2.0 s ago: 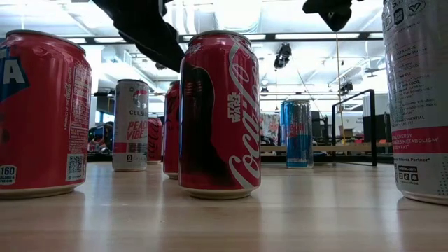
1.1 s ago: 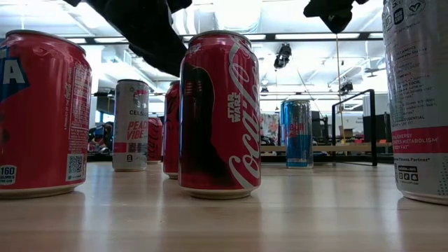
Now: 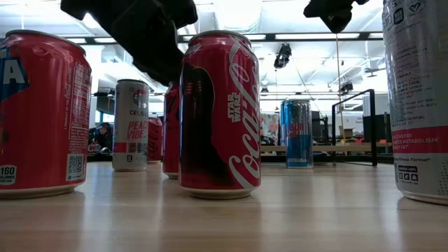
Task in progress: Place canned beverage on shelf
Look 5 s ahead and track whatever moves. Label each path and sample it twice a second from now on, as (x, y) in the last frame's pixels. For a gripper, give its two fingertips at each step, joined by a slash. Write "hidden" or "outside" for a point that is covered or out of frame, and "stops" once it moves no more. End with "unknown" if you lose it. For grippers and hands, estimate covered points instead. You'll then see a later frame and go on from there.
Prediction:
red Coca-Cola can with black lettering: (190, 130) (189, 130) (189, 130) (189, 129) (189, 121) (190, 107) (196, 66) (211, 27) (220, 31) (226, 45) (235, 64)
robot's left gripper: (203, 97)/(198, 91) (202, 103)/(199, 96) (202, 103)/(199, 97) (202, 103)/(199, 97) (201, 93)/(198, 85) (201, 82)/(198, 72) (201, 51)/(197, 35) (217, 9)/outside (222, 11)/(222, 1) (222, 14)/(226, 5) (244, 46)/(249, 42)
robot's right gripper: (307, 11)/(307, 11) (300, 15)/(300, 15) (289, 26)/(289, 26) (288, 25)/(288, 25) (289, 26)/(289, 26) (289, 26)/(289, 26) (288, 26)/(288, 26) (275, 33)/(275, 33) (268, 45)/(268, 45) (276, 36)/(276, 36) (283, 28)/(283, 28)

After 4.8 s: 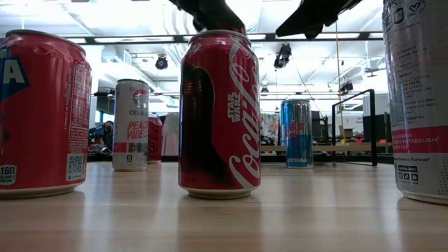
red Coca-Cola can with black lettering: (230, 55) (242, 78) (246, 91) (247, 99) (249, 104) (248, 109) (247, 113) stops
robot's left gripper: (236, 33)/(240, 27) (250, 65)/(257, 60) (252, 79)/(262, 73) (251, 87)/(263, 81) (252, 93)/(264, 89) (252, 95)/(263, 91) (251, 100)/(262, 97) (250, 102)/(262, 99) (249, 104)/(261, 101) (249, 103)/(262, 100) (246, 72)/(257, 67)

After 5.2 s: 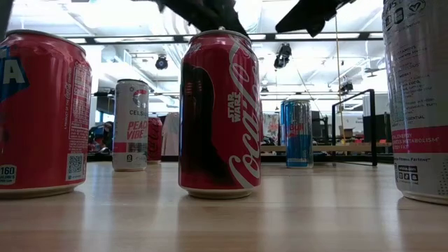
robot's left gripper: (239, 50)/(249, 43) (214, 3)/outside outside outside outside stops
robot's right gripper: (277, 30)/(277, 30) (263, 56)/(263, 56) (266, 94)/(266, 94) (269, 106)/(269, 106) (262, 105)/(262, 105) (253, 107)/(253, 107) (247, 104)/(247, 104) (242, 106)/(242, 106) (242, 105)/(242, 105) (249, 108)/(249, 108) (242, 107)/(242, 107)

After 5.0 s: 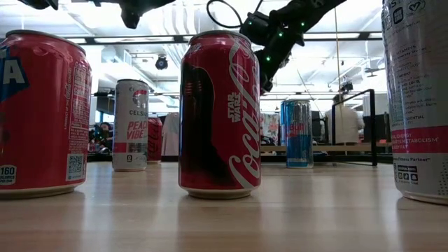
robot's right gripper: (242, 107)/(242, 107) (236, 103)/(236, 103) (232, 100)/(232, 100) (237, 101)/(237, 101) (237, 106)/(237, 106) (234, 106)/(234, 106) (224, 104)/(224, 104) (226, 107)/(226, 107) (234, 105)/(234, 105) (234, 108)/(234, 108) (240, 91)/(240, 91)

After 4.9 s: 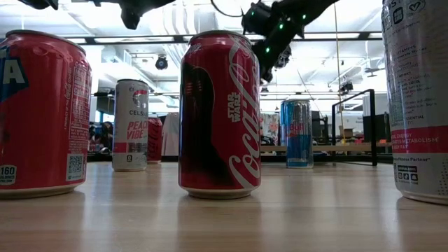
robot's left gripper: outside (180, 1)/outside outside (182, 3)/outside (186, 8)/outside (181, 31)/(182, 22) (148, 54)/(147, 49) (138, 62)/(135, 56) (139, 76)/(131, 66) (137, 82)/(130, 76) (136, 84)/(129, 79)
robot's right gripper: (240, 96)/(240, 96) (244, 56)/(244, 56) (263, 28)/(263, 28) (281, 29)/(281, 29) (273, 35)/(273, 35) stops

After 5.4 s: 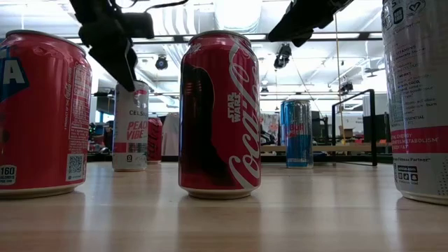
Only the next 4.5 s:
white Celsius Peach Vibe can: (131, 125) (131, 125) (131, 125) (131, 123) (140, 108) (152, 70) (166, 37) (182, 14) (183, 10) (184, 9)
robot's left gripper: (138, 95)/(132, 92) (139, 101)/(134, 99) (138, 112)/(133, 112) (138, 110)/(133, 110) (148, 96)/(143, 95) (155, 66)/(149, 60) (170, 23)/(161, 10) (182, 2)/outside (184, 2)/outside outside
robot's right gripper: (272, 35)/(272, 35) (272, 35)/(272, 35) (272, 36)/(272, 36) (272, 36)/(272, 36) (272, 36)/(272, 36) (268, 30)/(268, 30) (247, 22)/(247, 22) (227, 14)/(227, 14) (225, 3)/(225, 3) outside

